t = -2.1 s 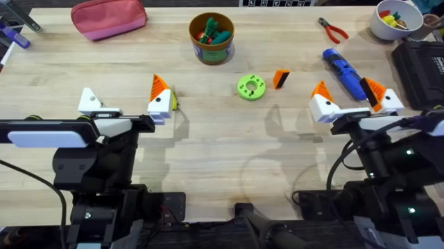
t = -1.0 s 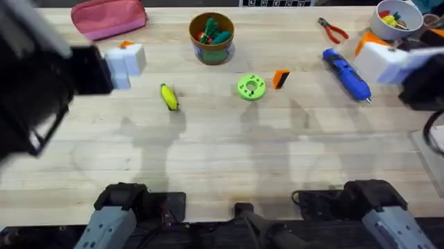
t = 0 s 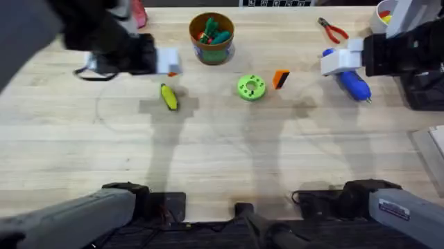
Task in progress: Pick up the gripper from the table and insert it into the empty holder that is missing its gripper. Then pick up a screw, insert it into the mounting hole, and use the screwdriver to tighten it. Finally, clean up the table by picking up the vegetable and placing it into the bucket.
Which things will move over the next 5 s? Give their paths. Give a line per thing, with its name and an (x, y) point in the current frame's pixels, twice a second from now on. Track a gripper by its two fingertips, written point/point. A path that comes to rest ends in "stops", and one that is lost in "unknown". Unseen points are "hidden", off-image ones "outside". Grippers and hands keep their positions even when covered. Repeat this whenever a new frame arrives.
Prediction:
robot's left gripper: (136, 77)/(174, 73) (154, 90)/(184, 80) (163, 98)/(186, 90) (170, 94)/(170, 94) (171, 85)/(171, 85) (154, 57)/(190, 49) (137, 55)/(182, 52) (131, 38)/(180, 36) (128, 25)/(177, 31) outside (138, 46)/(179, 54)

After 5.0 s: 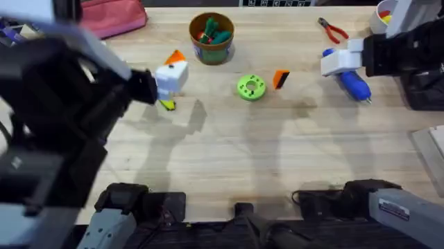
robot's left gripper: (138, 46)/(179, 54) (148, 59)/(188, 73) (161, 68)/(199, 87) (190, 85)/(219, 116) (213, 113)/(230, 151) (218, 119)/(232, 160) (213, 113)/(231, 151) stops
robot's right gripper: (327, 71)/(366, 69) (327, 71)/(366, 69) (327, 71)/(366, 69) (327, 71)/(366, 69) (327, 71)/(366, 69) (327, 71)/(366, 69) (327, 71)/(366, 69) (327, 71)/(366, 69) (327, 71)/(366, 69) (327, 71)/(366, 69) (316, 67)/(351, 69)

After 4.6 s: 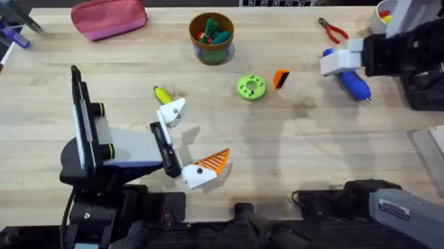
orange gripper finger with black pad: (280, 79) (280, 79) (280, 79) (280, 79) (280, 79) (280, 79) (280, 79) (281, 79) (282, 78) (288, 53) (283, 36)
robot's right gripper: (326, 71)/(364, 69) (310, 68)/(346, 68) (278, 67)/(311, 65) (275, 71)/(304, 68) (272, 74)/(296, 70) (275, 78)/(290, 76) (276, 75)/(288, 73) (283, 75)/(283, 75) (284, 76)/(284, 76) (298, 35)/(298, 35) (294, 29)/(294, 29)

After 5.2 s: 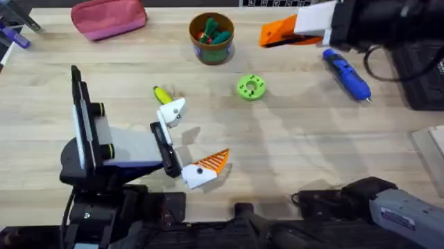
orange gripper finger with black pad: (275, 35) (249, 70) (228, 100) (227, 108) (214, 110) (207, 111) (201, 111) (201, 110) (199, 111) (198, 112) (195, 110)
robot's right gripper: (285, 32)/(285, 32) (245, 74)/(245, 74) (241, 96)/(241, 96) (238, 103)/(238, 103) (224, 104)/(224, 104) (212, 106)/(212, 106) (211, 105)/(211, 105) (210, 104)/(210, 104) (209, 106)/(209, 106) (208, 106)/(208, 106) (205, 104)/(205, 104)

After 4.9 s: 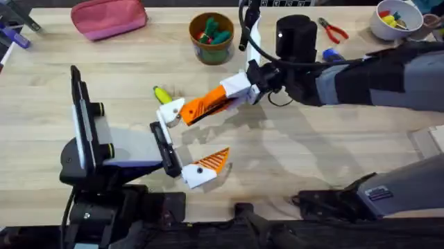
orange gripper finger with black pad: (196, 111) (193, 109) (189, 110) (185, 111) (182, 112) stops
robot's right gripper: (205, 104)/(205, 104) (202, 104)/(202, 104) (197, 104)/(197, 104) (195, 107)/(195, 107) (192, 107)/(192, 107) (190, 107)/(190, 107) stops

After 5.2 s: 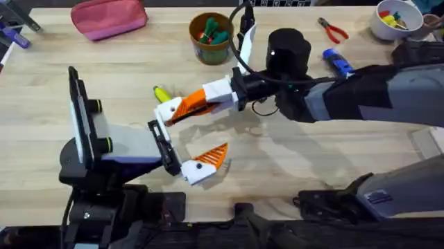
robot's right gripper: (188, 106)/(188, 106) (186, 105)/(190, 109) (181, 102)/(191, 114) (214, 81)/(223, 98) (248, 60)/(274, 66) (256, 81)/(284, 69) (245, 85)/(270, 73) (243, 92)/(265, 83) (243, 96)/(263, 88) (242, 96)/(259, 89) (243, 95)/(258, 89)

